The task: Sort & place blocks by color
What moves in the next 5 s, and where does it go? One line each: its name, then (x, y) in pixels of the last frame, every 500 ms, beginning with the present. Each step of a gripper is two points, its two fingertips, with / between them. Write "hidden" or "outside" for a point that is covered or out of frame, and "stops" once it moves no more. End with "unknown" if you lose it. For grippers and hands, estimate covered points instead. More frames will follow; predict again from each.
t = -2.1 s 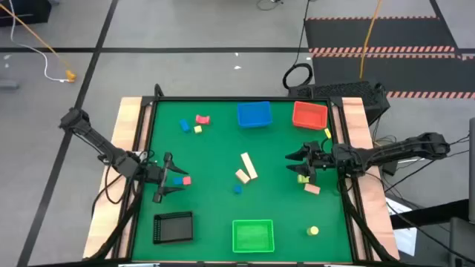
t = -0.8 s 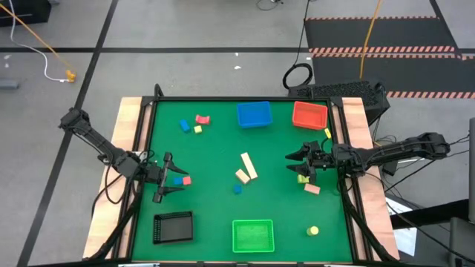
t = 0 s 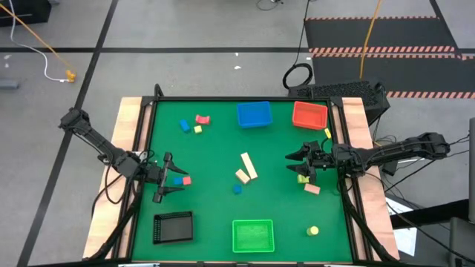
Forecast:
robot's left gripper: (188, 175)/(184, 190) (188, 175)/(184, 190) (188, 175)/(184, 189) (187, 172)/(183, 187) (184, 169)/(180, 184) (185, 154)/(184, 168) (197, 153)/(200, 165) (180, 171)/(182, 182) (175, 173)/(178, 185) (178, 174)/(181, 186) (178, 180)/(180, 187)

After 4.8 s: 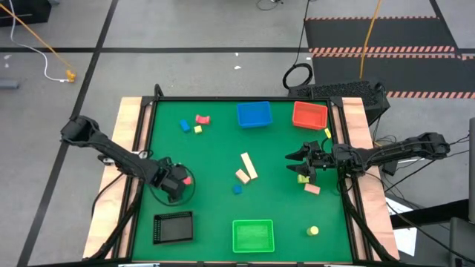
blue block: hidden hidden (189, 180) (198, 207) (179, 231) (180, 233) stops
robot's left gripper: (177, 175)/(181, 187) (177, 181)/(179, 186) (187, 182)/(189, 187) (202, 213)/(202, 219) (170, 232)/(172, 236) (166, 227)/(172, 235) (184, 225)/(188, 232) (212, 185)/(215, 194) (217, 167)/(220, 175) (216, 169)/(219, 175) (214, 175)/(216, 182)
robot's right gripper: (287, 167)/(286, 159) (287, 167)/(286, 158) (287, 167)/(286, 158) (287, 167)/(286, 158) (287, 167)/(286, 158) (287, 166)/(286, 158) (288, 158)/(287, 151) (291, 154)/(290, 145) (276, 145)/(281, 136) (253, 152)/(259, 143) (241, 160)/(249, 152)

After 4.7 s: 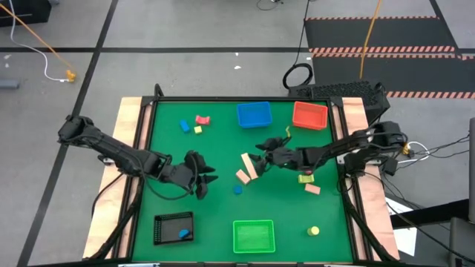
long wooden block: (249, 165) (249, 165) (249, 165) (249, 166) (255, 161) (277, 138) (305, 119) (309, 117) stops
robot's left gripper: (215, 171)/(218, 178) (213, 177)/(215, 184) (211, 181)/(213, 188) (210, 180)/(212, 188) (210, 180)/(212, 187) (212, 174)/(214, 180) stops
robot's right gripper: (248, 154)/(255, 146) (239, 160)/(247, 152) (242, 161)/(250, 154) (243, 165)/(249, 159) (248, 160)/(250, 156) (271, 132)/(274, 128) (305, 114)/(309, 112) (306, 115)/(313, 112) (299, 110)/(309, 106) (287, 158)/(293, 153) (299, 167)/(306, 158)

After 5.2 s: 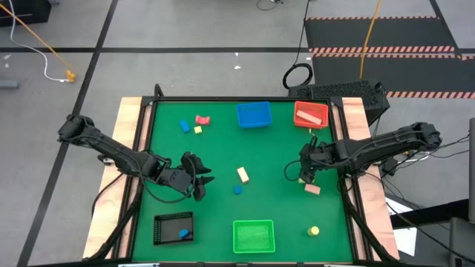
red cube: hidden hidden hidden hidden hidden hidden hidden (272, 136) (264, 122) (258, 112) (253, 120)
robot's left gripper: (212, 171)/(215, 178) (212, 171)/(215, 178) (212, 171)/(215, 178) (212, 171)/(215, 178) (212, 171)/(215, 178) (212, 171)/(215, 178) (212, 171)/(215, 178) (212, 160)/(216, 167) (212, 155)/(216, 161) (213, 151)/(217, 157) (211, 146)/(215, 152)
robot's right gripper: (302, 169)/(310, 158) (306, 172)/(315, 162) (306, 171)/(312, 165) (303, 170)/(307, 166) (293, 169)/(301, 160) (298, 168)/(302, 163) (286, 164)/(288, 160) (267, 128)/(270, 124) (259, 110)/(262, 108) (254, 108)/(258, 107) (253, 110)/(259, 107)

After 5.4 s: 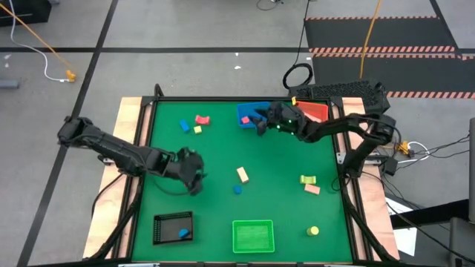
red cube: hidden hidden (192, 181) (195, 181) (196, 181) (196, 182) (197, 183) (215, 173) (229, 164) (241, 156) (248, 151)
robot's left gripper: (203, 170)/(205, 177) (183, 180)/(187, 186) (189, 180)/(192, 186) (193, 179)/(194, 186) (194, 174)/(197, 185) (196, 176)/(198, 188) (199, 182)/(200, 188) (217, 169)/(218, 176) (234, 162)/(235, 169) (245, 152)/(247, 158) (249, 148)/(251, 155)
robot's right gripper: (247, 116)/(253, 110) (243, 142)/(248, 130) (244, 147)/(249, 134) (244, 147)/(249, 134) (244, 147)/(249, 135) (245, 148)/(249, 136) (245, 148)/(250, 137) (244, 160)/(248, 154) (242, 162)/(245, 156) (243, 158)/(246, 152) (244, 154)/(246, 151)

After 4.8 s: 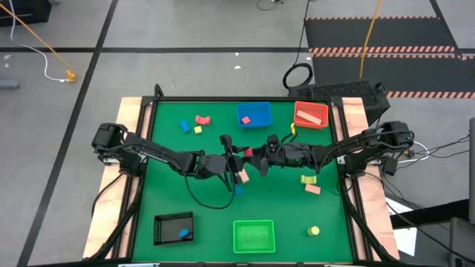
red cube: (248, 152) (247, 149) (255, 129) (263, 114) (272, 143) (275, 149) (276, 150) (276, 147) (267, 131) (262, 122) hidden
robot's left gripper: (249, 148)/(251, 154) (249, 147)/(252, 156) (247, 142)/(254, 161) (245, 142)/(253, 157) (245, 147)/(252, 159) (234, 166)/(238, 176) (234, 166)/(238, 176) (234, 165)/(238, 175) (234, 163)/(238, 173) (237, 153)/(242, 163) (237, 152)/(242, 161)
robot's right gripper: (243, 158)/(246, 152) (245, 151)/(246, 150) (254, 128)/(255, 127) (261, 115)/(263, 113) (259, 114)/(262, 111) (263, 143)/(268, 136) (271, 149)/(279, 142) (275, 152)/(281, 147) (262, 142)/(264, 139) (254, 117)/(257, 114) (249, 116)/(252, 113)

